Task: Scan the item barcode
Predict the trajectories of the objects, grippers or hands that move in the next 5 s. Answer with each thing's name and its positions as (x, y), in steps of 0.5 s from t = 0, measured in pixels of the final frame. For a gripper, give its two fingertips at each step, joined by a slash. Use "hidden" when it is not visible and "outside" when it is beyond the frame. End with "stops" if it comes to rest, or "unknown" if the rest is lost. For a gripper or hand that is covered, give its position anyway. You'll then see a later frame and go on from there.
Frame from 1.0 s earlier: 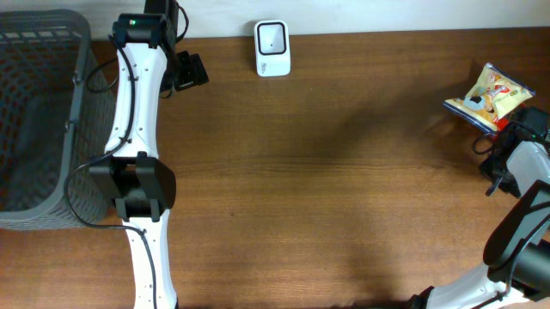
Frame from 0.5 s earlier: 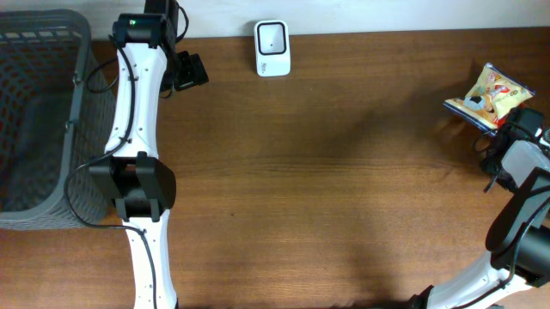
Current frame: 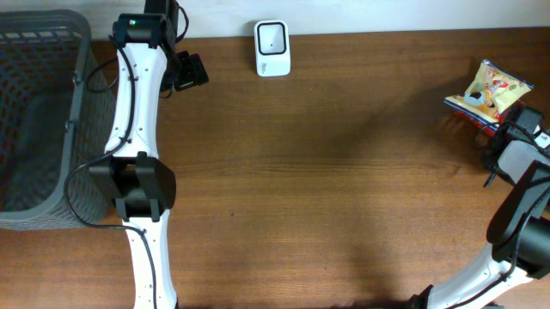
robot's left gripper: (160, 98)/(198, 84) (160, 98)/(198, 84) (160, 98)/(198, 84) (160, 98)/(198, 84) (160, 98)/(198, 84) (160, 98)/(198, 84) (160, 98)/(198, 84) (160, 98)/(198, 84) (160, 98)/(198, 84) (160, 105)/(200, 92) (163, 150)/(209, 144)
robot's right gripper: (515, 171)/(515, 171) (509, 121)/(539, 149) (409, 197)/(443, 214) (390, 238)/(428, 253) (377, 219)/(417, 210) (376, 193)/(418, 184) (388, 187)/(431, 185) (391, 187)/(437, 185) stops

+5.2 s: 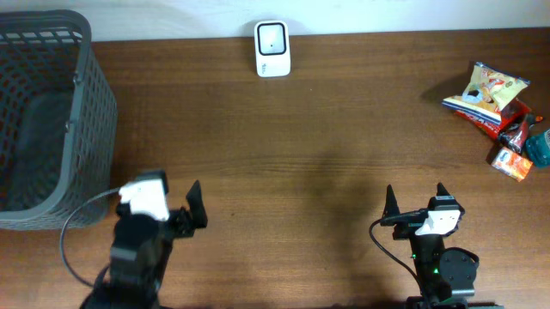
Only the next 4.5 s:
robot's left gripper: (147, 188)/(195, 182) (137, 203)/(180, 194) (135, 198)/(181, 193) (134, 196)/(182, 194) (128, 199)/(175, 193) stops

